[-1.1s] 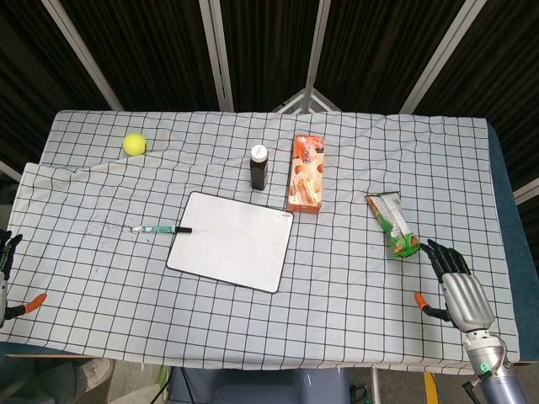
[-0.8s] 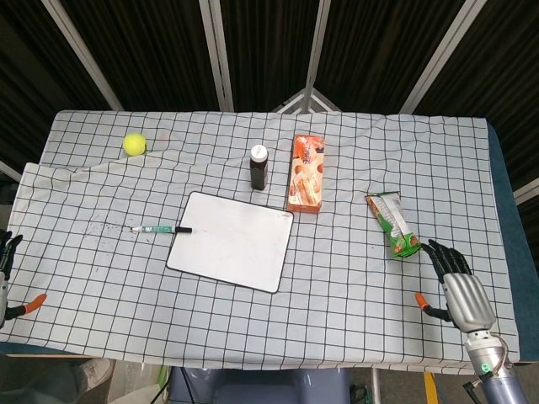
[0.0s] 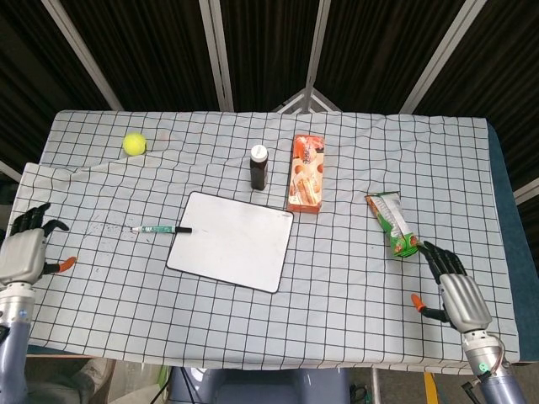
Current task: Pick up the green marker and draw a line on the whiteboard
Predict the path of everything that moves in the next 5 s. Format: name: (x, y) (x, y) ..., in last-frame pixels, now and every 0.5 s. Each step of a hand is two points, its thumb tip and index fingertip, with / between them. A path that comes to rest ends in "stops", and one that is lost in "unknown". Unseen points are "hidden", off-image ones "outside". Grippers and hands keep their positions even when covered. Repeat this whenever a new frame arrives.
green marker with black cap: (162, 230) (162, 230) (162, 230) (164, 226) (184, 219) (225, 213) (253, 223) (259, 227) (263, 240) (260, 242) (256, 230)
left robot hand: (76, 258)/(68, 229) (133, 235)/(131, 213) (163, 234)/(163, 220) (173, 231)/(172, 221) (193, 222)/(191, 214) (233, 216)/(230, 208) (260, 225)/(257, 217) (267, 229)/(263, 222) (268, 242)/(265, 234) (266, 245)/(263, 237) (262, 232)/(259, 225)

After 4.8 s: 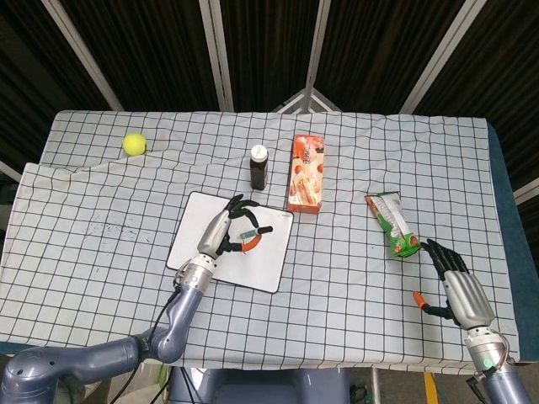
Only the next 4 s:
green marker with black cap: (254, 232) (259, 226) (262, 228) (249, 225) (209, 207) (173, 200) (161, 208) (155, 220) (151, 226)
left robot hand: (260, 235)/(257, 227) (264, 228)/(262, 221) (268, 231)/(265, 223) (254, 228)/(252, 220) (215, 209)/(212, 201) (180, 203)/(177, 194) (153, 219)/(148, 197) (127, 239)/(119, 201) (112, 252)/(101, 203)

